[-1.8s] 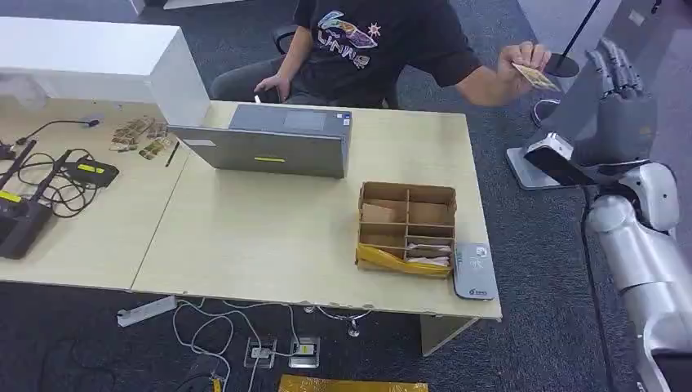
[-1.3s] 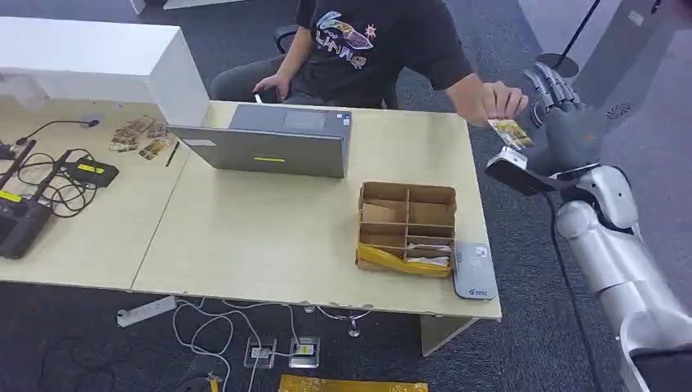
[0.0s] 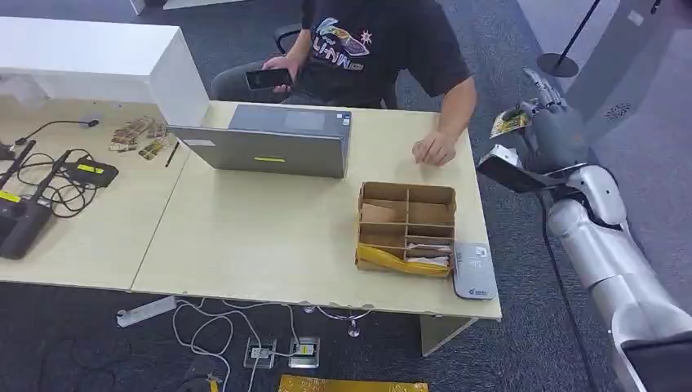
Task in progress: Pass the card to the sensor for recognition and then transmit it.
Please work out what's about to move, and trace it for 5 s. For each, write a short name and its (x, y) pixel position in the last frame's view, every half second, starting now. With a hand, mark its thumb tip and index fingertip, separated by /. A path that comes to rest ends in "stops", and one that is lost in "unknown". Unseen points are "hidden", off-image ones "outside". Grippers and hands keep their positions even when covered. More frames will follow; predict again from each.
yellow printed card: (510, 122) (510, 131) (516, 192) (499, 225) (491, 239) (490, 248) (489, 253) (489, 262) (493, 260) (500, 243) (507, 226)
black smartphone: (268, 78) (278, 64) (279, 57) (281, 58) (281, 60) (279, 66) (277, 82) (274, 91) (269, 93) stops
robot hand: (517, 122)/(512, 113) (518, 131)/(511, 121) (520, 194)/(515, 183) (503, 227)/(497, 218) (495, 241)/(487, 232) (493, 250)/(484, 240) (494, 254)/(484, 245) (495, 263)/(484, 254) (498, 262)/(488, 252) (504, 245)/(496, 235) (510, 228)/(503, 219)
human hand on the left: (264, 67)/(275, 89) (283, 54)/(282, 74) (285, 50)/(282, 69) (286, 49)/(284, 70) (285, 50)/(284, 71) (280, 56)/(282, 78) (273, 69)/(278, 92) (270, 80)/(278, 100) (264, 86)/(276, 100) stops
human hand on the right: (416, 151)/(417, 160) (418, 171)/(423, 181) (418, 171)/(423, 181) (419, 171)/(423, 181) (418, 172)/(423, 182) (418, 172)/(423, 182) (418, 173)/(422, 182) (418, 174)/(422, 183) (429, 174)/(434, 183) (454, 172)/(461, 183) (480, 171)/(489, 183)

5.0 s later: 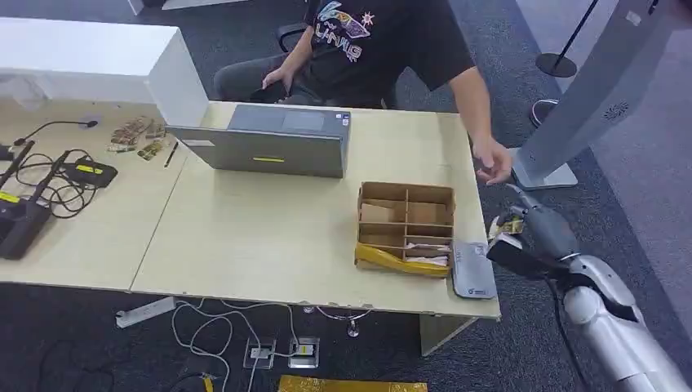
yellow printed card: (507, 226) (515, 186) (523, 145) (516, 117) (448, 137) (394, 153) stops
black smartphone: (268, 94) (268, 94) (267, 94) (268, 92) (274, 79) (278, 70) (273, 79) (272, 81) (273, 81) (274, 80) (265, 80)
robot hand: (510, 228)/(503, 219) (521, 188)/(516, 174) (531, 147)/(530, 130) (539, 114)/(542, 91) (536, 112)/(551, 75) (515, 134)/(537, 81) (434, 240)/(443, 167) (410, 276)/(413, 203) (411, 266)/(414, 198) (411, 256)/(416, 193) (413, 251)/(418, 192)
human hand on the left: (263, 86)/(277, 100) (262, 86)/(276, 99) (261, 86)/(276, 99) (263, 84)/(277, 96) (274, 71)/(281, 84) (281, 62)/(282, 77) (272, 70)/(273, 85) (272, 74)/(275, 87) (272, 73)/(275, 86) (273, 71)/(275, 86) (268, 68)/(265, 79)
human hand on the right: (480, 171)/(489, 183) (496, 148)/(499, 162) (513, 125)/(510, 141) (508, 102)/(501, 118) (419, 79)/(414, 84) (335, 63)/(330, 64) (285, 76)/(272, 89) (287, 80)/(271, 92) (287, 82)/(272, 92) (286, 84)/(273, 91) (315, 92)/(306, 101)

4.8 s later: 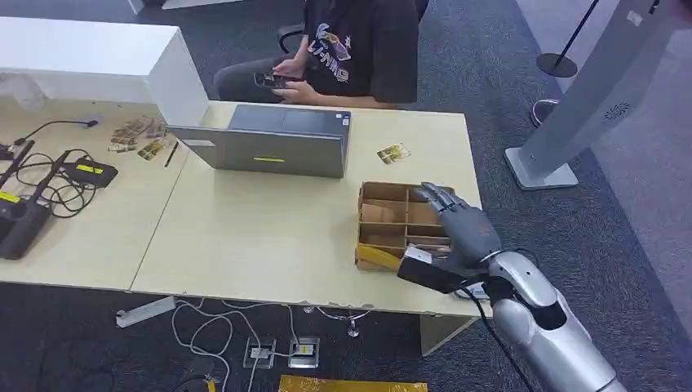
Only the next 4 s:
black smartphone: (275, 80) (251, 79) (230, 84) (221, 108) stops
robot hand: (412, 250)/(416, 189) (415, 252)/(420, 197) (417, 254)/(423, 203) (417, 254)/(424, 206) (417, 254)/(421, 208) (418, 252)/(422, 220) (420, 250)/(423, 233) (430, 226)/(429, 215) (442, 197)/(436, 190)
human hand on the left: (274, 70)/(276, 86) (260, 66)/(248, 69) (248, 68)/(224, 63) (246, 94)/(222, 93) (263, 103)/(246, 103) stops
human hand on the right: (285, 84)/(274, 91) (360, 104)/(354, 116) (416, 120)/(415, 136) (404, 125)/(403, 141) (402, 126)/(402, 141) (402, 126)/(402, 141) (401, 127)/(401, 141) (405, 130)/(404, 144) (411, 134)/(407, 148)

